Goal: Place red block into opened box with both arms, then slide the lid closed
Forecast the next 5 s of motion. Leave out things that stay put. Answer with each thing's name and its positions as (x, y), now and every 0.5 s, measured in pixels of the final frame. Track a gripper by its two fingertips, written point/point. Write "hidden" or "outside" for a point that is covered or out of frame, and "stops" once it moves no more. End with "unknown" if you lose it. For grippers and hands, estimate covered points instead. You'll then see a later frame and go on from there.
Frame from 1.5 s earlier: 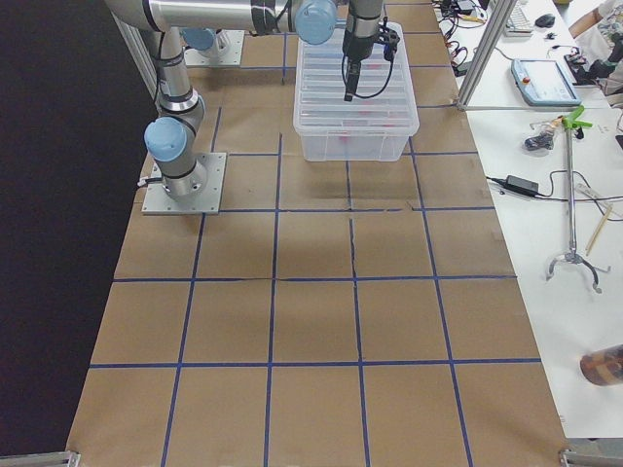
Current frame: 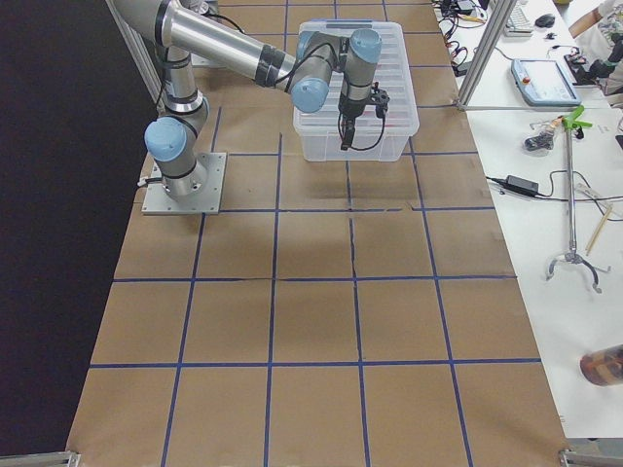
clear plastic box lid: (354, 76) (355, 82) (356, 89) (355, 98) (356, 104) (356, 110) (356, 116) stops
robot's left gripper: outside outside outside outside outside outside outside (355, 15)/(336, 14) (350, 29)/(331, 28) (346, 39)/(330, 39) (341, 37)/(334, 36)
robot's right gripper: (344, 128)/(344, 149) (348, 135)/(349, 156) (347, 149)/(349, 170) (347, 160)/(347, 182) (345, 169)/(345, 192) (342, 178)/(343, 201) (343, 173)/(342, 195) (336, 132)/(332, 153) (335, 75)/(329, 95) (329, 53)/(324, 71) (335, 55)/(331, 73)

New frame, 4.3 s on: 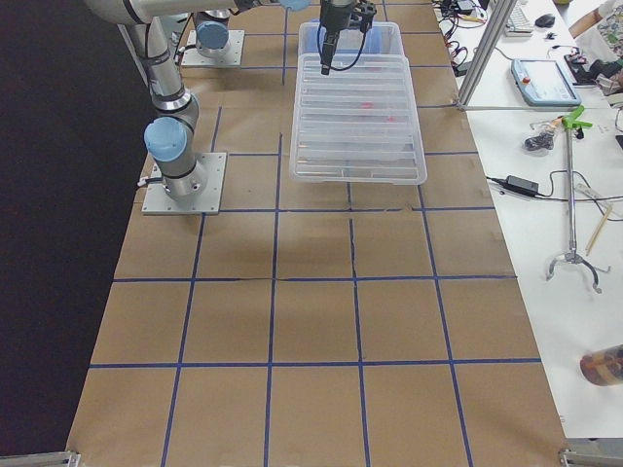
robot's left gripper: (347, 37)/(330, 36) (342, 40)/(332, 39) (341, 20)/(333, 20) (341, 6)/(333, 6) (346, 26)/(338, 26) (352, 57)/(344, 57) (349, 74)/(341, 73) (354, 69)/(336, 68) (355, 36)/(333, 35) (344, 4)/(321, 5) outside
robot's right gripper: (331, 57)/(325, 75) (331, 53)/(327, 72) (338, 56)/(334, 75) (338, 57)/(334, 76) (338, 57)/(334, 76) (338, 58)/(334, 76) (338, 58)/(334, 76) (338, 58)/(334, 76) (339, 59)/(335, 77) (343, 78)/(340, 97) (340, 126)/(339, 150)

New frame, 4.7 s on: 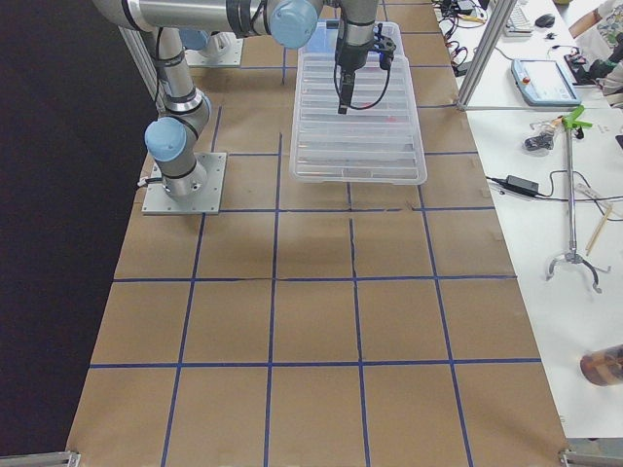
clear plastic box lid: (356, 116) (356, 116) (356, 116) (356, 116) (356, 116) (357, 110) (357, 105) (357, 97) (356, 91) (355, 85) (355, 82)
robot's left gripper: outside/(319, 0) outside outside stops
robot's right gripper: (343, 91)/(341, 112) (339, 145)/(337, 170) (337, 192)/(334, 219) (331, 196)/(325, 222) (330, 189)/(323, 214) (332, 181)/(326, 206) (335, 173)/(330, 197) (337, 162)/(331, 185) (333, 154)/(326, 176) (332, 148)/(324, 169) (332, 143)/(324, 164)

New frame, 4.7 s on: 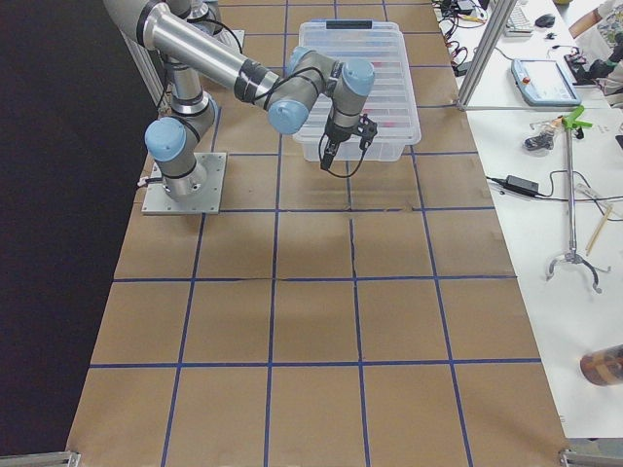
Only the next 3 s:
robot's right gripper: (332, 147)/(324, 168) (332, 140)/(324, 161) (334, 137)/(326, 158) (347, 114)/(341, 135) (344, 69)/(339, 89) (335, 57)/(332, 76) (334, 57)/(332, 76)

